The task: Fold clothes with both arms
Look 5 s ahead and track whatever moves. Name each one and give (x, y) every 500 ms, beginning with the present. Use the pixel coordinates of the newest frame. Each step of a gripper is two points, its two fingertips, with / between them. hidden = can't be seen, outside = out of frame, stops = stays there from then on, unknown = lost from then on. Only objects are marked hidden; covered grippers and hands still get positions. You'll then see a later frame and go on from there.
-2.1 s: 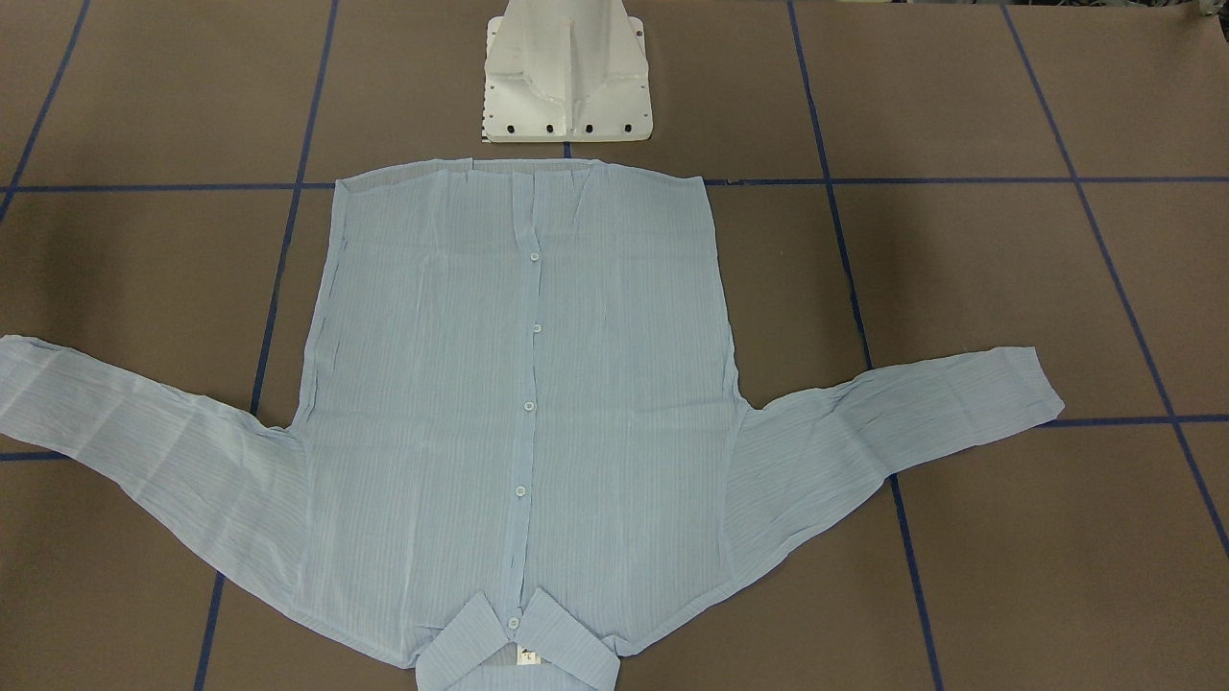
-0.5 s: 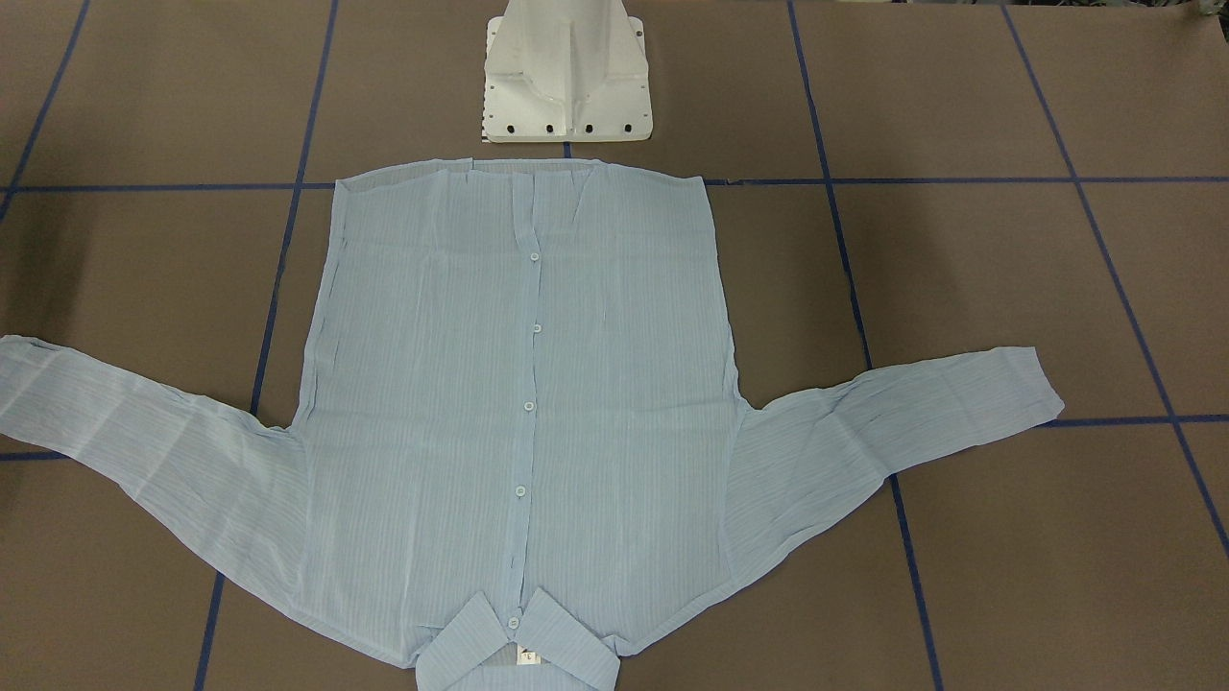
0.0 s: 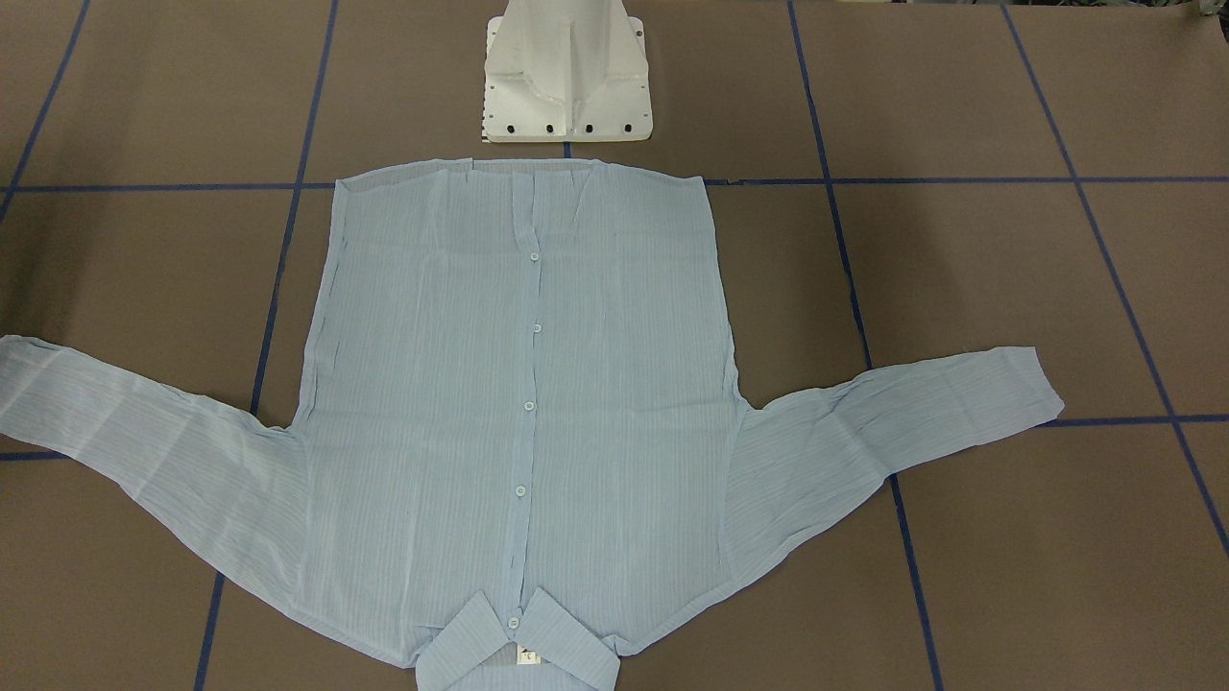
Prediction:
light blue button-up shirt: (515, 413) (515, 413) (515, 413) (515, 413) (515, 413) (521, 413) (531, 414) (540, 415) (549, 415) stops
robot's right gripper: outside outside outside outside outside outside (148, 392)/(148, 393) (386, 433)/(386, 433) (557, 458)/(557, 458) (630, 443)/(630, 443) (648, 445)/(647, 445)

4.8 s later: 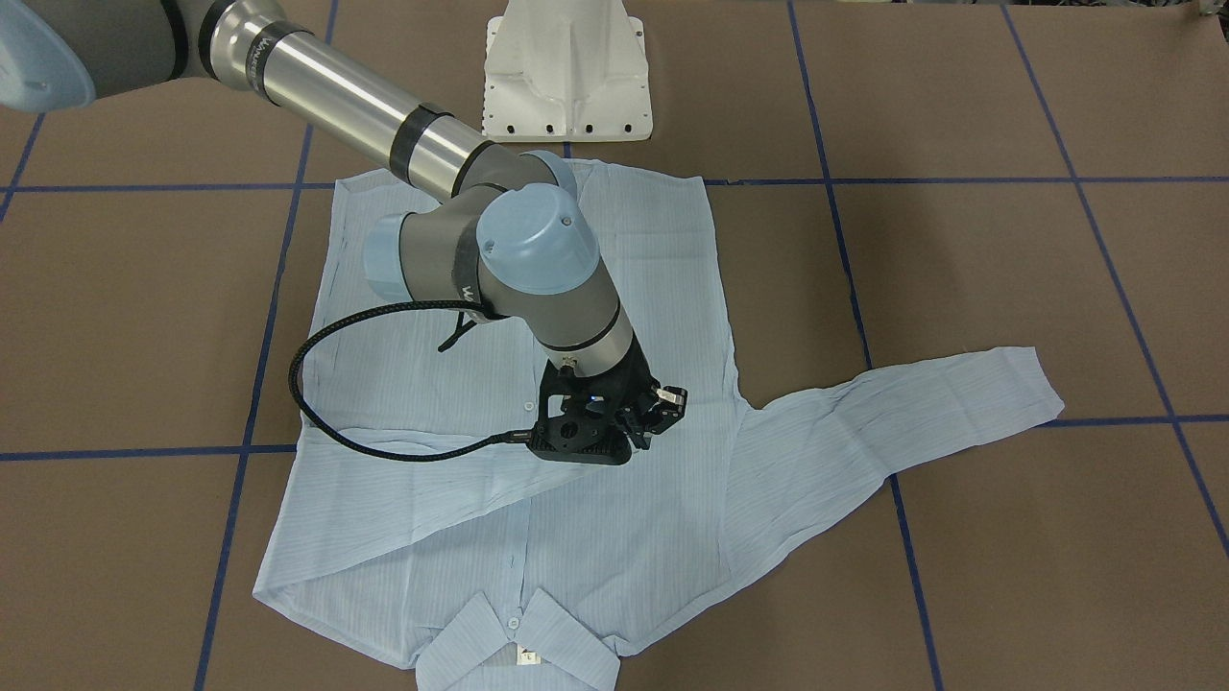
robot's left gripper: outside outside outside/(1200, 290) (1203, 387)/(1144, 379) (1101, 393)/(1060, 390) (1070, 389)/(1033, 386) (1070, 396)/(1033, 393) (1082, 407)/(1043, 405) (1077, 409)/(1040, 406) (1070, 408)/(1036, 406) (1063, 408)/(1040, 407)
robot's right gripper: (646, 443)/(646, 443) (655, 447)/(639, 446) (699, 425)/(624, 416) (581, 408)/(511, 402) (505, 414)/(435, 412) (484, 416)/(414, 415) (481, 416)/(411, 415) (482, 414)/(413, 413) stops

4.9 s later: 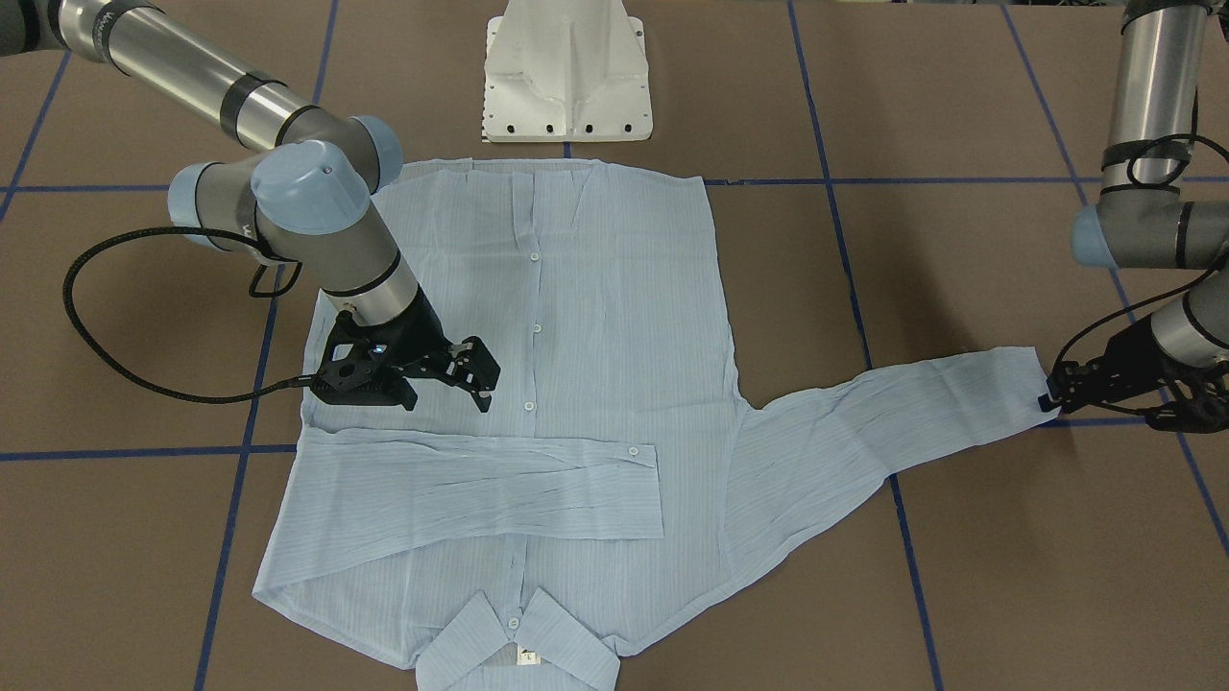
light blue button-up shirt: (555, 415) (555, 415) (544, 414) (532, 413) (520, 413) stops
robot's left gripper: (1064, 408)/(1039, 406) (1041, 408)/(1040, 408) (914, 415)/(914, 415) (644, 408)/(644, 408) (496, 423)/(496, 423) (451, 415)/(451, 416) (432, 421)/(430, 421) (426, 413)/(383, 420) (474, 331)/(413, 332) (580, 283)/(529, 277) (596, 285)/(547, 277)
robot's right gripper: (485, 408)/(417, 407) (482, 409)/(413, 409) (393, 418)/(326, 421) (312, 420)/(248, 424) (292, 418)/(229, 421) (280, 422)/(218, 424) (245, 426)/(183, 427) (246, 425)/(184, 426) (315, 384)/(258, 384) (381, 269)/(331, 257) (372, 207)/(327, 188)

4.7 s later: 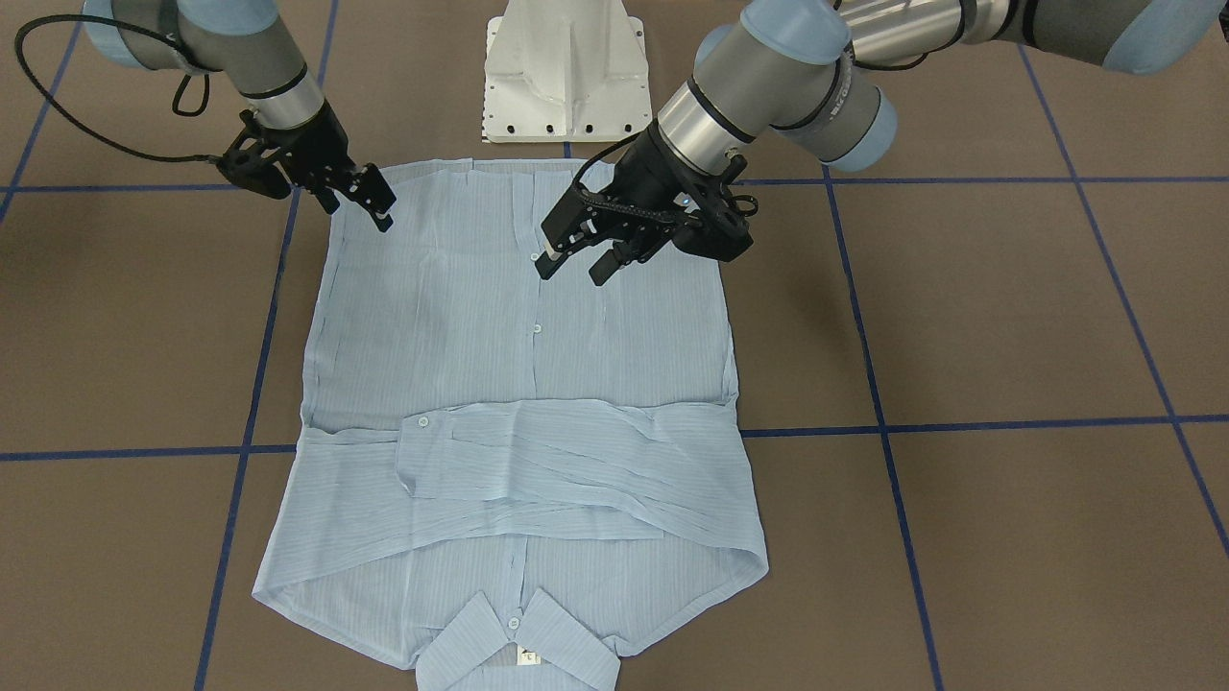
robot's left gripper: (590, 282)/(541, 274) (596, 287)/(547, 280) (593, 286)/(544, 278) (594, 287)/(545, 279) (596, 287)/(547, 280) (627, 232)/(580, 230) (690, 165)/(650, 170) (709, 183)/(674, 191) (710, 185)/(677, 195) (706, 184)/(679, 192) (691, 186)/(691, 187)
robot's right gripper: (386, 232)/(337, 216) (364, 202)/(320, 183) (359, 199)/(323, 183) (358, 197)/(328, 184) (350, 192)/(341, 188) (352, 175)/(352, 175) stops

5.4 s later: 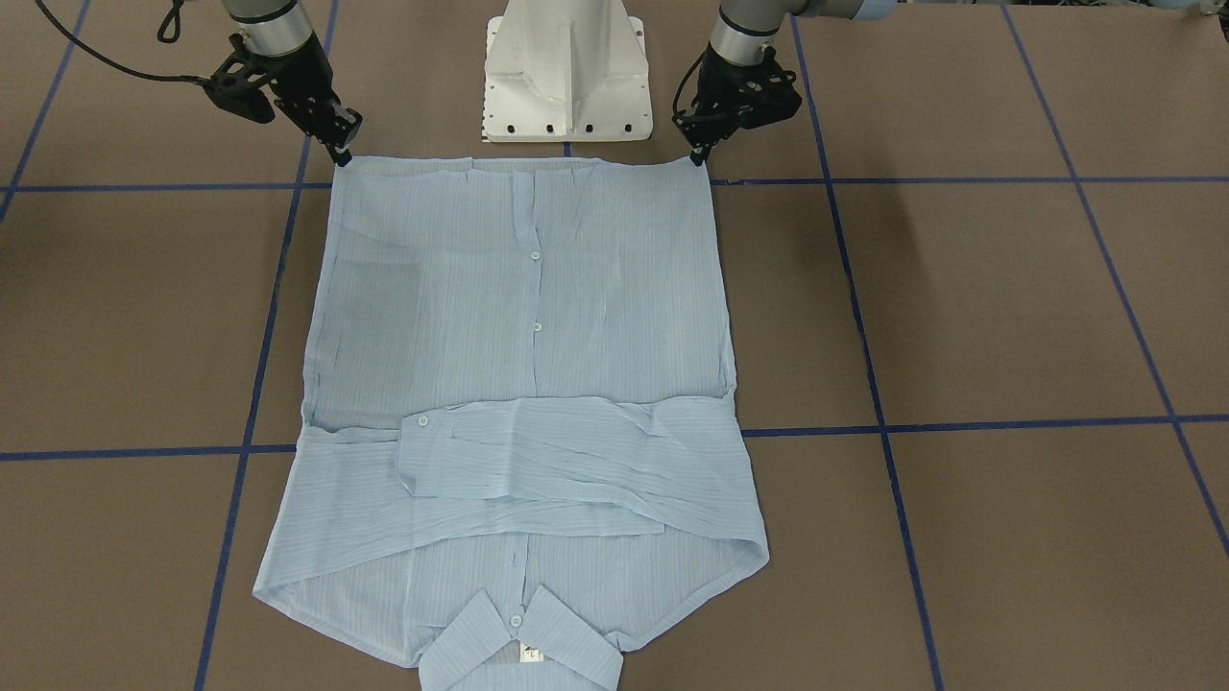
light blue button-up shirt: (517, 409) (519, 397) (522, 385) (525, 384) (526, 413) (527, 442) (529, 465) (530, 480) stops
robot's left gripper: (695, 166)/(695, 166) (697, 124)/(697, 124) (692, 107)/(692, 107) (724, 147)/(724, 147) (736, 207)/(736, 207) (762, 295)/(762, 295) (763, 378)/(763, 378) (772, 462)/(772, 462) (777, 507)/(777, 508) (782, 521)/(782, 521) (780, 522)/(777, 524)
robot's right gripper: (346, 166)/(346, 166) (340, 139)/(340, 139) (337, 136)/(337, 136) (308, 166)/(308, 166) (279, 189)/(279, 189) (279, 276)/(279, 276) (275, 392)/(275, 392) (266, 490)/(265, 489) (272, 529)/(272, 529) (278, 552)/(278, 552) (296, 560)/(274, 544)

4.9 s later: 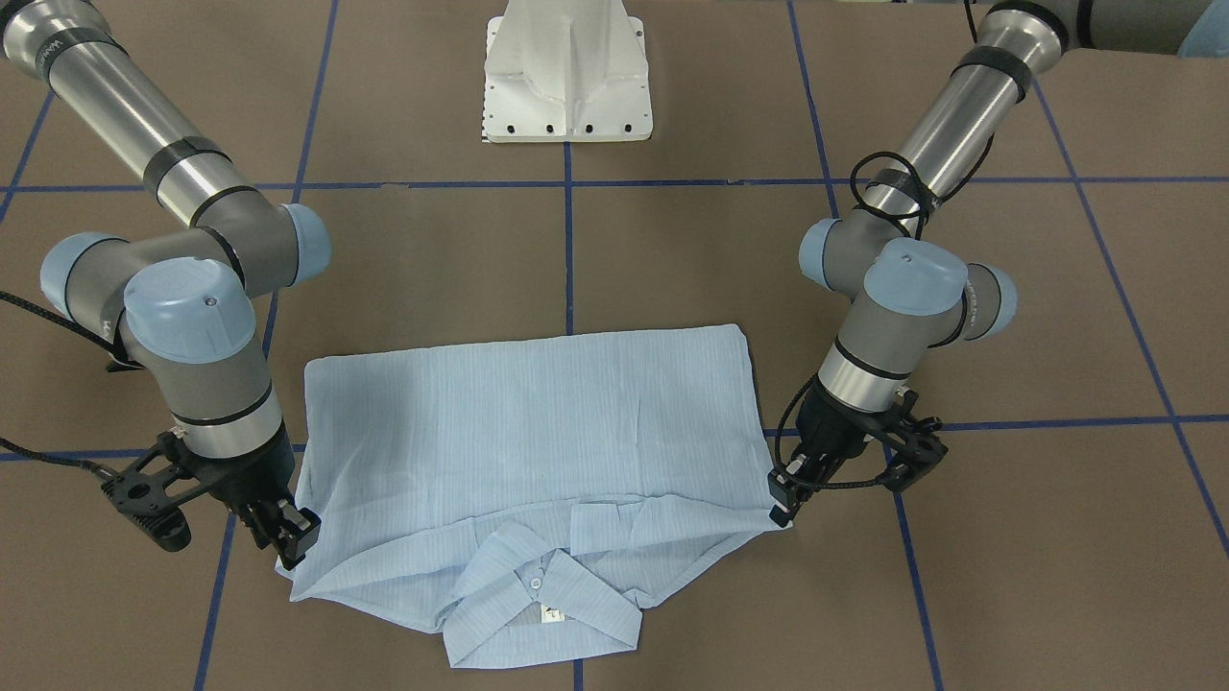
light blue button-up shirt: (524, 482) (524, 482) (524, 482) (524, 482) (524, 482) (523, 479) (498, 429) (475, 380) (462, 334) (451, 298) (451, 298)
robot's left gripper: (779, 522)/(778, 523) (789, 519)/(776, 527) (792, 518)/(779, 526) (793, 518)/(780, 525) (792, 517)/(778, 524) (798, 513)/(785, 521) (797, 512)/(785, 520) (787, 504)/(774, 511) (738, 421)/(725, 427) (715, 308)/(681, 318) (705, 302)/(673, 315)
robot's right gripper: (292, 561)/(275, 548) (314, 461)/(280, 442) (315, 413)/(283, 396) (321, 405)/(290, 389) (320, 393)/(296, 383) (320, 383)/(320, 382) (313, 297)/(313, 297) (331, 192)/(330, 192) (374, 109)/(374, 109) (399, 81)/(374, 74) (395, 124)/(352, 109)

